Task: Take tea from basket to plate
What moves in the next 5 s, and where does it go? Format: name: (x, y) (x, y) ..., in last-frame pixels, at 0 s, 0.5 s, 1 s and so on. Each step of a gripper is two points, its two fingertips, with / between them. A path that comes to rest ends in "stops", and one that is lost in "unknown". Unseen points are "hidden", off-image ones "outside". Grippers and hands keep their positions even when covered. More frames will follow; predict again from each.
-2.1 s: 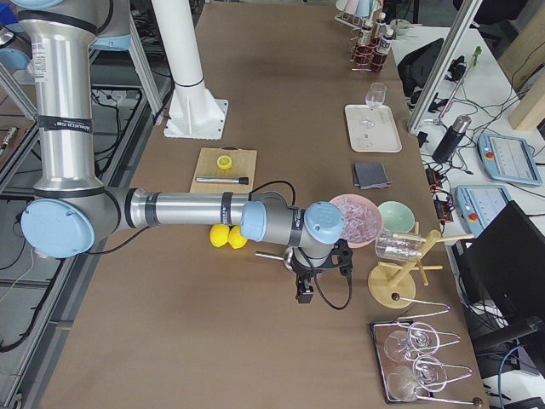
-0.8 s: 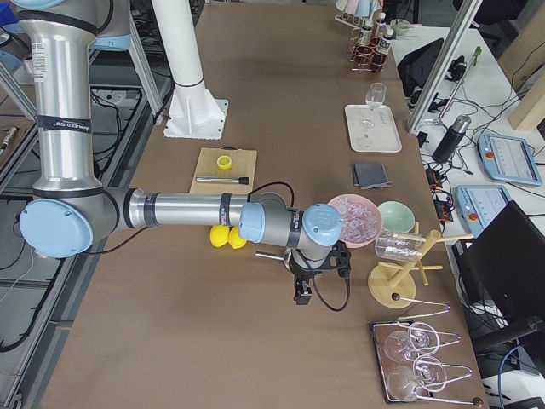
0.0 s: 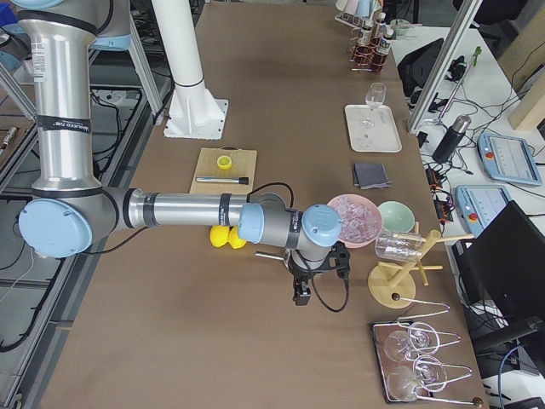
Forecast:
robot's left gripper: outside/(301, 4) outside/(301, 4) outside/(301, 3) outside/(301, 2) outside/(301, 2) outside/(301, 2) outside/(301, 2) outside/(301, 2) outside/(304, 1) outside outside

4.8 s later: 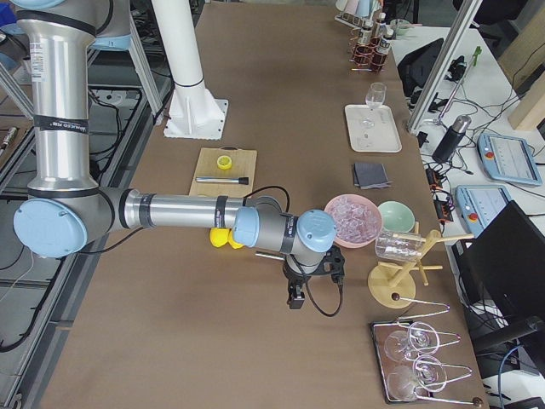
copper wire basket: (368, 48) (368, 48) (368, 48) (368, 48) (368, 48) (368, 48) (367, 47) (365, 42) (356, 32) (327, 29) (314, 39)
tea bottle with white cap: (381, 52) (381, 52) (381, 52) (381, 52) (381, 52) (381, 52) (380, 51) (379, 44) (369, 33) (341, 31) (327, 41)
tea bottle with white cap: (363, 43) (363, 43) (363, 43) (363, 43) (363, 43) (363, 43) (362, 42) (360, 36) (349, 25) (320, 21) (307, 32)
tea bottle with white cap: (376, 36) (376, 36) (376, 36) (376, 36) (376, 36) (376, 36) (376, 35) (374, 30) (364, 20) (337, 18) (325, 27)
robot's left gripper: outside outside outside outside outside/(370, 2) outside/(370, 4) (378, 3)/(374, 5) outside outside outside outside

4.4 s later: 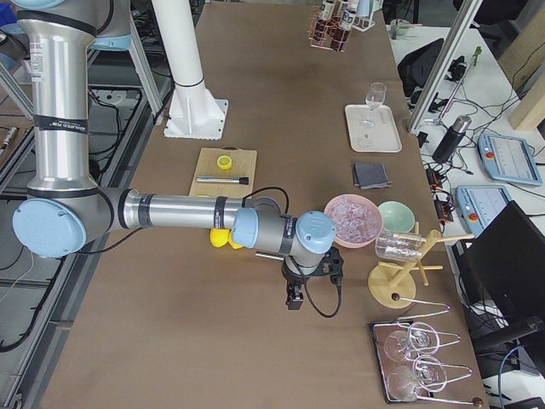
copper wire basket: (330, 27) (316, 37) (303, 46) (295, 61) (294, 82) (291, 95) (290, 104) (290, 106) stops
tea bottle with white cap: (343, 29) (330, 39) (316, 49) (307, 64) (307, 86) (305, 100) (303, 109) (302, 111) stops
tea bottle with white cap: (323, 20) (309, 30) (296, 40) (287, 54) (285, 75) (283, 88) (281, 96) (281, 99) stops
tea bottle with white cap: (340, 16) (327, 25) (314, 34) (305, 47) (304, 66) (302, 79) (301, 88) (300, 90) stops
robot's left gripper: outside outside outside (303, 14)/(298, 15) (300, 37)/(295, 38) (299, 52)/(294, 52) (297, 59)/(292, 59) (299, 64)/(294, 64) stops
robot's right gripper: (287, 272)/(289, 302) (286, 272)/(289, 302) (286, 272)/(289, 302) (286, 272)/(289, 302) (286, 272)/(289, 302) (287, 271)/(290, 302) (295, 257)/(296, 286) (307, 208)/(304, 234) (318, 149)/(311, 169) (322, 131)/(310, 147) (325, 110)/(312, 124)

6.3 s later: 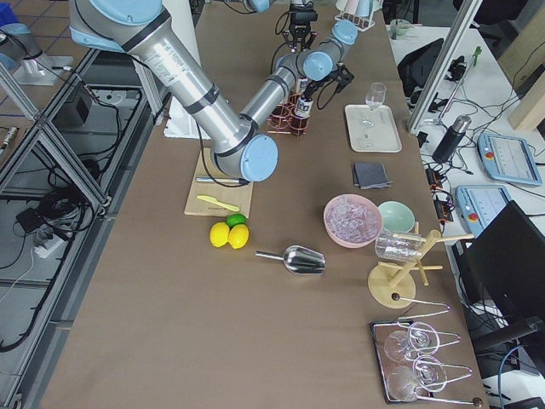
copper wire basket: (288, 109) (288, 109) (289, 108) (290, 108) (291, 107) (290, 104) (289, 102) (294, 92) (312, 65) (329, 42) (340, 39)
tea bottle with white cap: (302, 112) (301, 112) (303, 110) (305, 109) (311, 107) (331, 103) (351, 98) (366, 100) (371, 113) (374, 125) (372, 126)
tea bottle with white cap: (279, 102) (279, 102) (280, 102) (281, 101) (282, 101) hidden hidden hidden hidden (322, 37) (334, 34)
tea bottle with white cap: (299, 93) (299, 93) (299, 93) (300, 92) (301, 92) hidden hidden hidden hidden (337, 29) (349, 27)
robot's left gripper: (300, 63)/(295, 63) (300, 62)/(295, 62) (300, 62)/(295, 62) (300, 62)/(295, 62) (301, 61)/(296, 62) (301, 61)/(296, 61) (300, 59)/(295, 59) (297, 44)/(291, 45) (312, 16)/(306, 16) outside outside
robot's right gripper: (318, 87)/(306, 99) (312, 88)/(302, 98) (308, 90)/(300, 98) (307, 91)/(302, 96) (316, 79)/(311, 84) (326, 53)/(320, 58) (354, 60)/(349, 66) (378, 87)/(375, 94) (379, 100)/(378, 106) (376, 103)/(375, 109) (375, 101)/(374, 109)

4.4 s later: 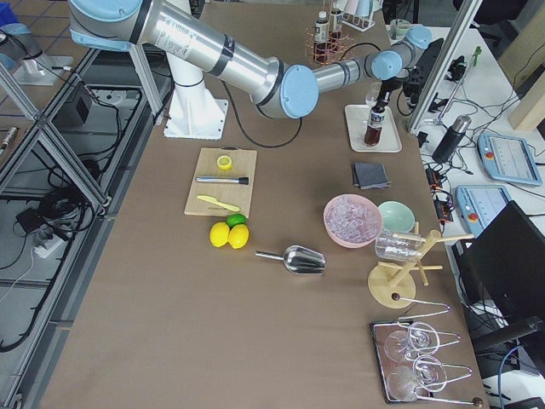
copper wire basket: (327, 43) (338, 40) (349, 37) (357, 38) (360, 41) (361, 45) (362, 49) (361, 52) stops
tea bottle with white cap: (320, 38) (332, 35) (343, 32) hidden hidden (356, 42) (355, 44) (354, 48) stops
tea bottle with white cap: (335, 30) (347, 27) (359, 25) (367, 27) (370, 31) (371, 34) (371, 37) (370, 40) stops
robot's left gripper: outside outside outside outside outside outside (374, 2)/(369, 3) (373, 3)/(369, 4) outside/(365, 4) outside/(363, 3) outside
robot's right gripper: (377, 103)/(375, 109) (375, 102)/(374, 109) (378, 84)/(376, 101) (366, 86)/(365, 104) (329, 137)/(330, 158) (298, 198)/(300, 223) (288, 234)/(289, 261) (291, 252)/(292, 280) (292, 255)/(293, 284) stops

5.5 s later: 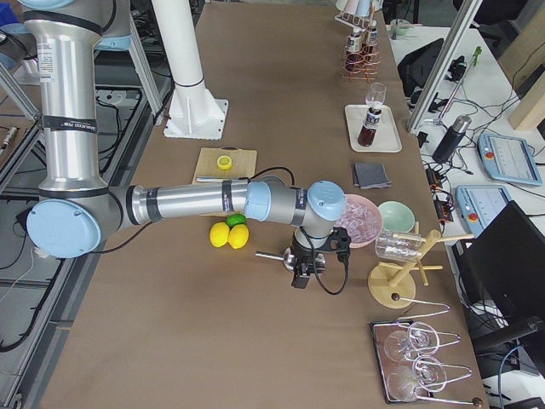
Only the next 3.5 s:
robot's left gripper: outside outside outside (308, 0)/(308, 4) outside/(304, 2) outside stops

